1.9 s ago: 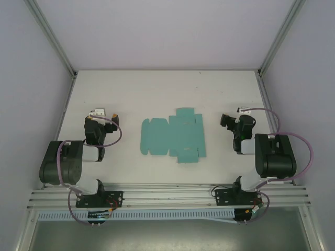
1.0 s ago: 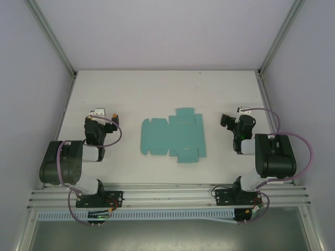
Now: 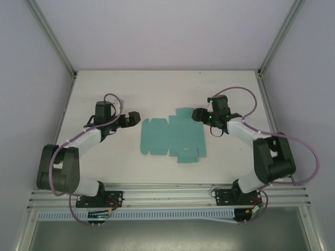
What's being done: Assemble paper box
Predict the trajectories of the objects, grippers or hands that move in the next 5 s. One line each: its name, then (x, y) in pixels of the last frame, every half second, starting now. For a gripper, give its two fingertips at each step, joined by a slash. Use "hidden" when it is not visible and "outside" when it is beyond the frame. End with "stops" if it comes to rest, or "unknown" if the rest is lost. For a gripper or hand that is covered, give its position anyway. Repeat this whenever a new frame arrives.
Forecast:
teal paper box: (174, 136) (173, 135) (173, 134) (171, 123) (170, 108) (172, 106) (174, 103) (171, 103) (167, 105) (167, 113) (170, 120)
robot's left gripper: (125, 117)/(139, 115) (135, 125)/(147, 122) (144, 129)/(152, 126) (149, 121)/(149, 121) (148, 100)/(148, 100) (147, 97)/(147, 97) (147, 98)/(147, 98) (146, 99)/(146, 99) (148, 100)/(148, 100) (148, 114)/(150, 113) (139, 130)/(150, 125)
robot's right gripper: (194, 114)/(204, 116) (190, 119)/(198, 123) (190, 119)/(197, 122) (190, 117)/(198, 122) (204, 110)/(212, 112) (200, 109)/(205, 109) (200, 106)/(203, 106) (200, 107)/(200, 107) (187, 107)/(187, 107) (185, 106)/(185, 106) (189, 112)/(189, 112)

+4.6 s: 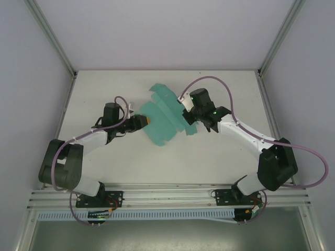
teal paper box: (167, 115) (171, 121) (175, 127) (174, 128) (173, 130) (171, 132) (169, 133) (169, 132) stops
robot's left gripper: (146, 122)/(150, 120) (138, 127)/(150, 122) (143, 103)/(154, 99) (156, 102)/(165, 98) (155, 111)/(164, 107) (162, 110)/(167, 107) (165, 109)/(165, 109) (157, 111)/(167, 108) (132, 124)/(145, 119) (146, 120)/(155, 116) (157, 118)/(163, 116)
robot's right gripper: (185, 108)/(185, 108) (188, 111)/(188, 111) (184, 108)/(184, 108) (180, 111)/(180, 111) (180, 111)/(180, 111) (179, 112)/(179, 112) (181, 114)/(181, 114) (182, 115)/(182, 115) (191, 113)/(191, 113) (190, 113)/(190, 113) (189, 115)/(189, 115)

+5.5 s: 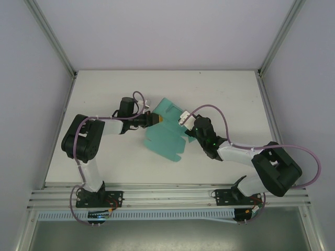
teal paper box: (169, 129) (169, 126) (171, 123) (175, 126) (175, 128) (175, 130) (175, 131) (174, 132) (175, 135) (174, 133) (172, 131)
robot's left gripper: (163, 119)/(163, 119) (157, 121)/(165, 119) (146, 113)/(158, 112) (129, 111)/(143, 108) (136, 110)/(149, 106) (149, 114)/(156, 114) (156, 116)/(163, 118) (158, 115)/(164, 118) (161, 120)/(166, 124) (163, 116)/(166, 118) (164, 113)/(165, 113)
robot's right gripper: (189, 115)/(189, 115) (191, 113)/(191, 113) (188, 104)/(188, 104) (184, 110)/(184, 110) (182, 112)/(182, 112) (182, 111)/(182, 111) (182, 111)/(182, 111) (181, 113)/(181, 113) (181, 118)/(181, 118) stops

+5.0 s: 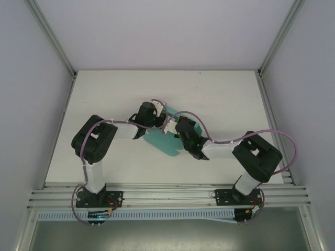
teal paper box: (172, 131) (172, 131) (172, 131) (172, 131) (170, 124) (171, 120) (170, 120) (169, 121) (169, 122) stops
robot's left gripper: (164, 113)/(165, 113) (164, 114)/(166, 116) (163, 114)/(167, 115) (164, 113)/(165, 114) (163, 109)/(163, 110) (164, 108)/(165, 108) (161, 109)/(162, 109) (160, 110)/(160, 110) (159, 110)/(160, 110) stops
robot's right gripper: (180, 117)/(180, 117) (180, 117)/(180, 117) (179, 117)/(179, 117) (179, 117)/(180, 116) (192, 115)/(209, 105) (196, 110)/(200, 108) (195, 111)/(195, 111) (194, 111)/(195, 111) (194, 103)/(206, 99) (198, 99)/(212, 95) (188, 102)/(201, 96)

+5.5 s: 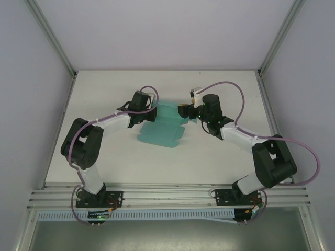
teal paper box: (166, 123) (169, 121) (169, 119) (170, 120) (171, 120) (171, 120) (172, 120) (172, 121) (171, 120) stops
robot's left gripper: (155, 111)/(156, 111) (159, 107)/(159, 107) (161, 107)/(162, 107) stops
robot's right gripper: (179, 104)/(191, 99) (186, 108)/(200, 103) (185, 103)/(200, 99) (179, 99)/(197, 99) (198, 103)/(218, 103) (199, 116)/(218, 115) (198, 115)/(217, 112) (188, 110)/(206, 107) (187, 108)/(205, 105) (216, 104)/(236, 105) (194, 108)/(207, 105)

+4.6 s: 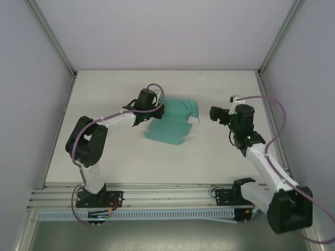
teal paper box: (171, 120) (169, 120) (166, 122) (167, 120) (168, 119) (170, 117) (173, 115) (178, 115) (175, 116) (171, 118) (170, 119)
robot's right gripper: (214, 106)/(232, 107) (190, 110)/(201, 106) (180, 111)/(189, 107) (178, 117)/(187, 113) (181, 113)/(189, 110) (179, 109)/(187, 106) (188, 103)/(189, 103) (194, 102)/(194, 102) (186, 106)/(198, 104) (180, 102)/(197, 97) (184, 108)/(196, 105)

